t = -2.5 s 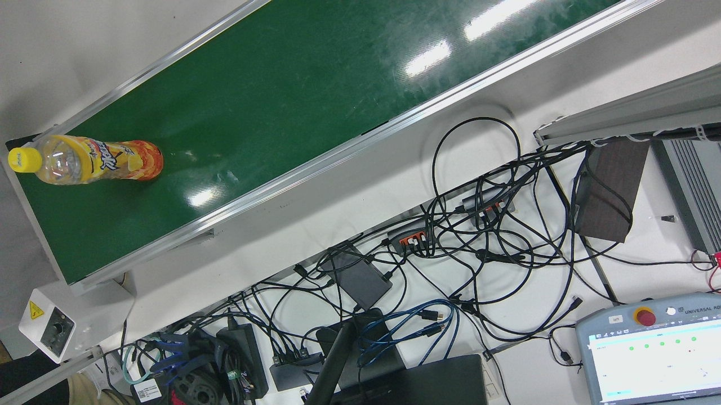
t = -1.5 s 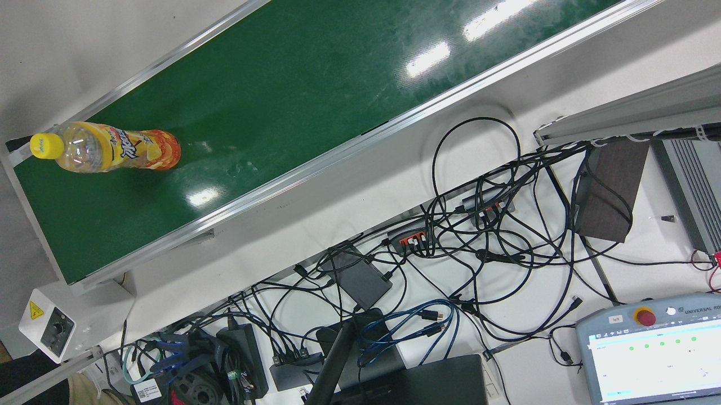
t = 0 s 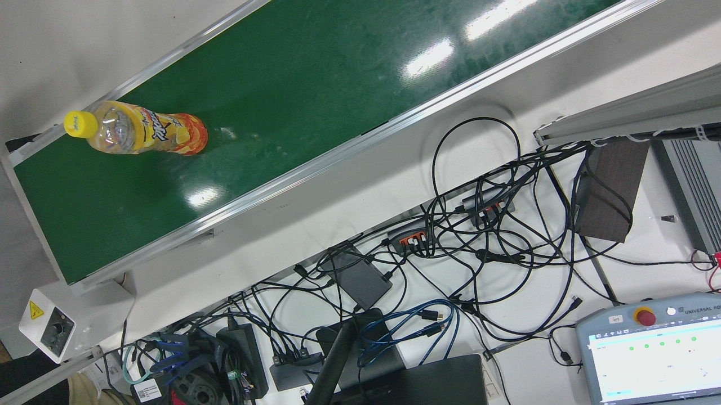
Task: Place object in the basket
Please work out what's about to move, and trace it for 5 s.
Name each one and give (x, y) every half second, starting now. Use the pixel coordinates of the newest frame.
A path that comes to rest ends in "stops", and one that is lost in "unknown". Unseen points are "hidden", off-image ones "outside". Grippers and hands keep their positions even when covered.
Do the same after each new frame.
iced tea bottle with yellow cap: (135, 129) (146, 122) (158, 115) (169, 108) (181, 101) (193, 95) (205, 87) (217, 80) (229, 72) (242, 65) (254, 57)

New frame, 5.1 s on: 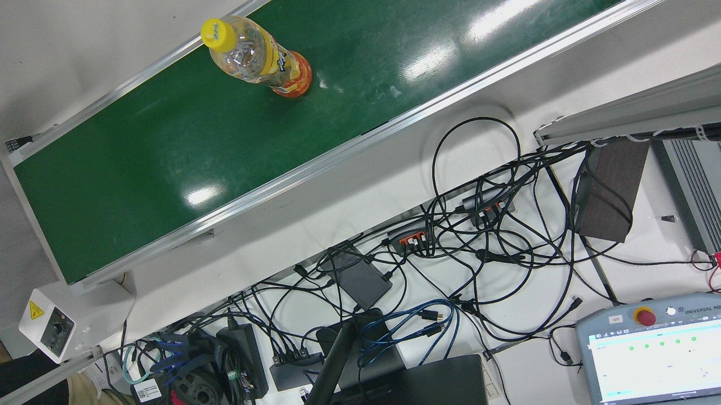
iced tea bottle with yellow cap: (256, 56) (269, 48) (283, 40) (296, 33) (309, 25) (323, 16) (338, 10) (352, 3) (366, 2) (380, 1) (394, 0)

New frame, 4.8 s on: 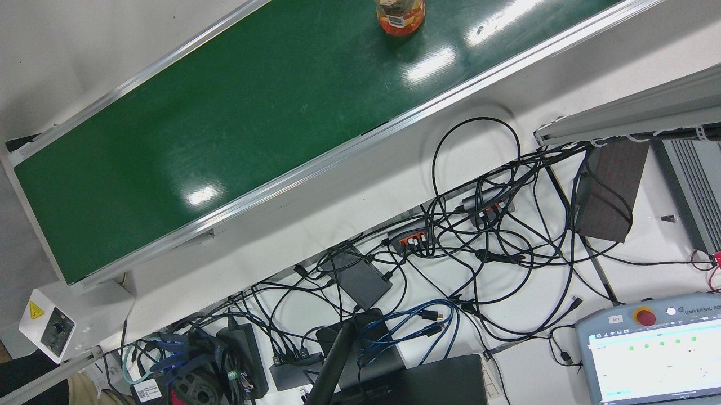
iced tea bottle with yellow cap: (389, 0) (403, 0) (419, 0) (434, 0) (448, 0) hidden hidden hidden hidden hidden hidden

